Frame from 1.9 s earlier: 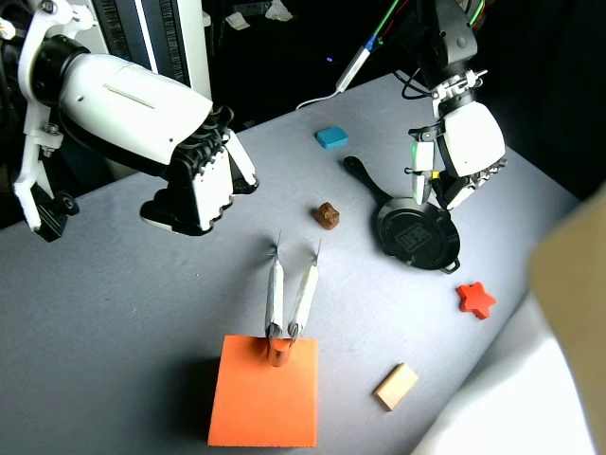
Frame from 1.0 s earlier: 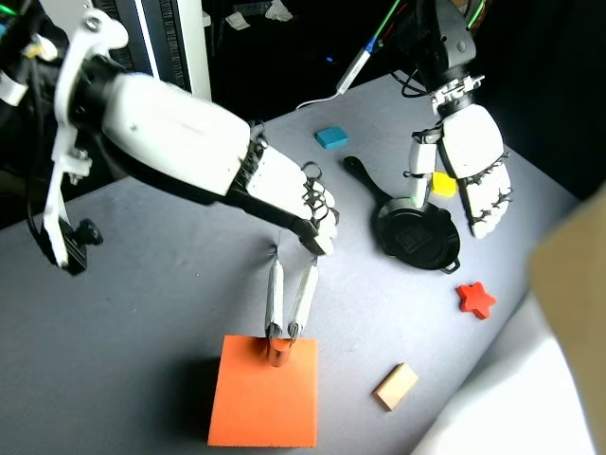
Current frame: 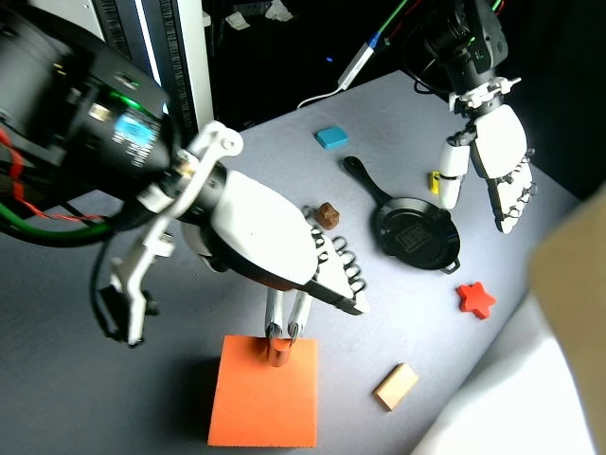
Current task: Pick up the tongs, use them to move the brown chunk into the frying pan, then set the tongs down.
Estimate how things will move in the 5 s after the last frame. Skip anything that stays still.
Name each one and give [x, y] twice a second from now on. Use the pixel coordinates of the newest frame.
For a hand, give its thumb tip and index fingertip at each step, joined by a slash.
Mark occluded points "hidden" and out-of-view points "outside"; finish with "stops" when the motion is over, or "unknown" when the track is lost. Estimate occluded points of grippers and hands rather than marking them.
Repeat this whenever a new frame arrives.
metal tongs with white grips: [289, 303] [289, 303] [289, 303] [289, 303] [289, 303] [289, 303] [283, 303] [287, 296] [288, 275] [282, 251] [281, 224]
left robot hand: [260, 268]/[348, 281] [265, 285]/[356, 305] [266, 293]/[351, 307] [268, 297]/[350, 312] [267, 297]/[347, 309] [266, 298]/[344, 307] [268, 294]/[321, 301] [273, 287]/[315, 293] [275, 266]/[316, 278] [274, 240]/[310, 259] [276, 210]/[306, 236]
right robot hand: [448, 208]/[506, 232] [442, 204]/[502, 231] [438, 202]/[500, 231] [436, 202]/[495, 231] [436, 202]/[495, 231] [434, 203]/[493, 231] [434, 202]/[492, 231] [435, 202]/[493, 231] stops

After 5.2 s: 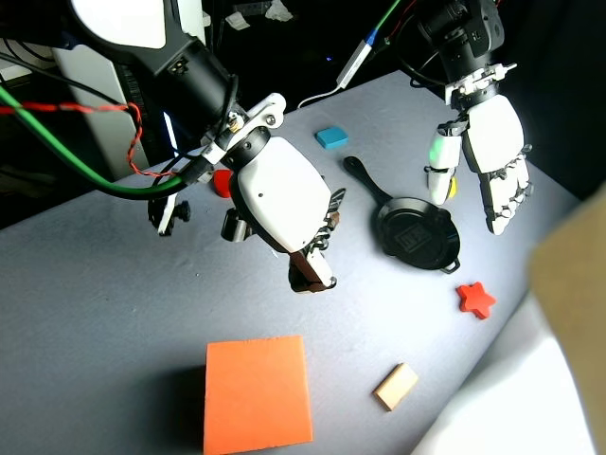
metal tongs with white grips: [285, 210] [290, 209] [290, 208] [297, 211] [297, 214] [298, 214] [295, 216] [295, 221] [295, 221] [294, 223] [293, 227]
left robot hand: [281, 197]/[309, 226] [285, 196]/[311, 225] [285, 194]/[311, 223] [292, 197]/[316, 226] [293, 200]/[316, 229] [294, 201]/[318, 229] [291, 203]/[314, 231] [291, 208]/[314, 236] [290, 208]/[314, 236] [288, 209]/[313, 235] [287, 212]/[313, 236]

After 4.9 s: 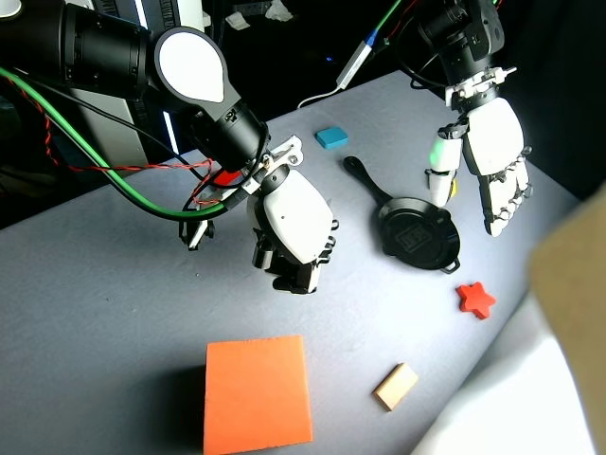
metal tongs with white grips: [293, 227] [295, 227] [293, 233] [288, 234] [286, 235] [288, 233] [290, 228] [293, 222] [303, 219] [348, 224] [385, 223]
brown chunk: hidden hidden hidden hidden hidden hidden hidden [338, 221] [346, 219] [388, 220] hidden
left robot hand: [286, 212]/[312, 236] [289, 211]/[316, 234] [286, 217]/[313, 238] [282, 219]/[309, 241] [280, 220]/[306, 243] [282, 219]/[306, 242] [286, 215]/[307, 240] [292, 209]/[308, 238] [303, 206]/[319, 236] [349, 209]/[365, 241] [385, 209]/[404, 238]
right robot hand: [439, 207]/[494, 235] [439, 207]/[494, 235] [439, 206]/[494, 235] [439, 206]/[495, 235] [439, 205]/[496, 235] [439, 205]/[495, 235] [439, 206]/[495, 235] [438, 206]/[494, 235] [439, 207]/[496, 237] [445, 209]/[500, 238] [467, 211]/[524, 237]

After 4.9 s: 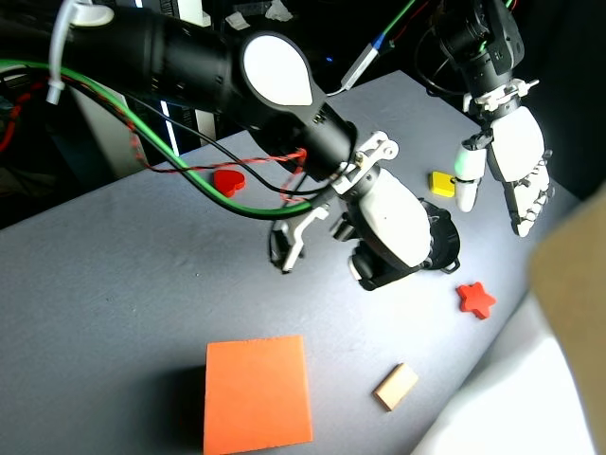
metal tongs with white grips: [386, 223] [382, 226] [383, 228] [378, 232] [396, 230] [365, 217] [319, 228] [293, 239] [281, 244] [277, 257] [264, 240]
left robot hand: [386, 209]/[405, 238] [381, 211]/[400, 241] [380, 212]/[403, 244] [373, 214]/[403, 249] [387, 213]/[421, 244] [355, 200]/[393, 228] [309, 212]/[346, 239] [282, 223]/[321, 252] [271, 229]/[316, 265] [257, 228]/[315, 260] [245, 216]/[314, 244]
right robot hand: [465, 210]/[522, 236] [475, 214]/[532, 239] [476, 215]/[533, 240] [474, 215]/[532, 241] [472, 213]/[530, 240] [453, 211]/[509, 240] [424, 202]/[481, 236] [409, 198]/[466, 234] [406, 197]/[460, 234] stops

